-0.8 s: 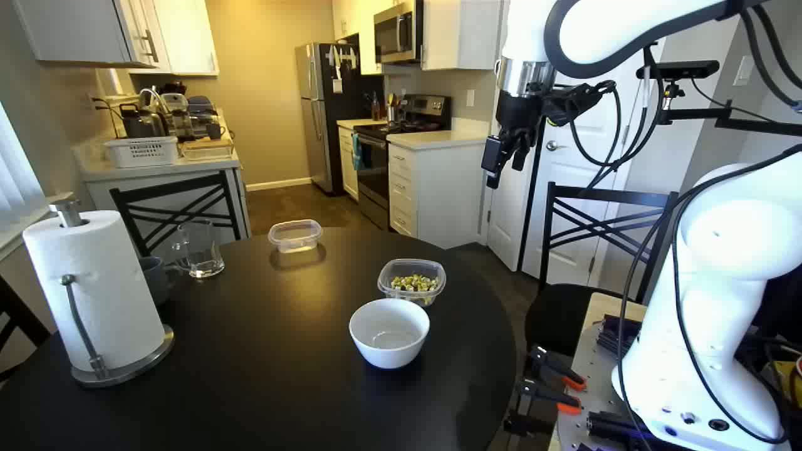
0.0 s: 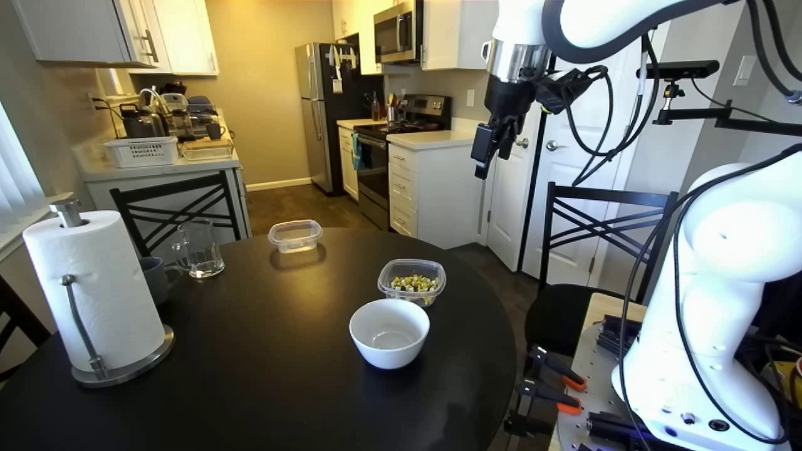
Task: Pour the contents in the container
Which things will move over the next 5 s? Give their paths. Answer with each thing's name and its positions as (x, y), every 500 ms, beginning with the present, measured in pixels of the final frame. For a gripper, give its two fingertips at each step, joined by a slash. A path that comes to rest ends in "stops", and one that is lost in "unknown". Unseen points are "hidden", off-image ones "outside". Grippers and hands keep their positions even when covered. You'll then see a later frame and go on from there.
gripper: (502, 158)/(481, 176) (461, 171)/(449, 192) (436, 197)/(434, 216) (435, 196)/(433, 215) (436, 208)/(433, 227) (422, 246)/(423, 261) (400, 265)/(396, 280) (390, 283)/(383, 298) (386, 292)/(379, 303) (387, 291)/(384, 293) (399, 278)/(398, 280)

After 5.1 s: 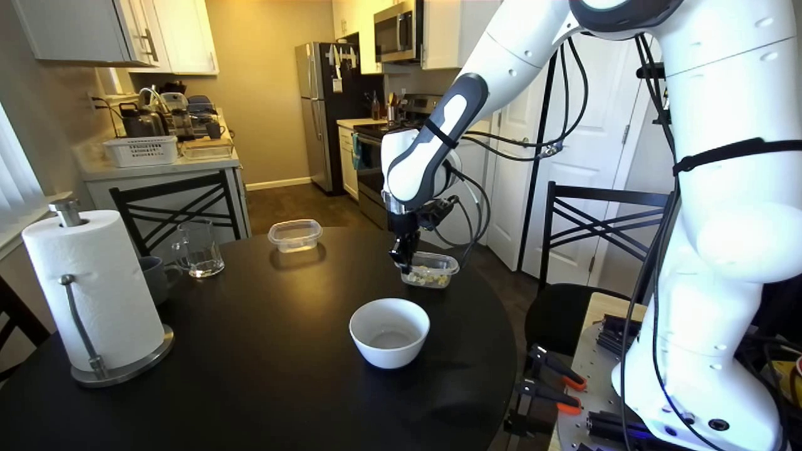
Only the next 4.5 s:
clear plastic food container: (427, 269) (449, 274) (457, 291) (445, 284) (434, 278) (408, 293) (407, 299) (400, 294) (391, 289) (382, 283)
yellow-green food pieces: (427, 277) (449, 281) (457, 298) (446, 293) (435, 288) (411, 307) (404, 324) (396, 326) (388, 327) (380, 328)
gripper: (407, 272)/(406, 274) (434, 272)/(433, 274) (443, 287)/(442, 290) (427, 285)/(426, 287) (422, 274)/(421, 276) (401, 282)/(401, 284) (411, 282)/(412, 282) (429, 260)/(431, 260) (408, 253)/(410, 252) (390, 251)/(391, 249)

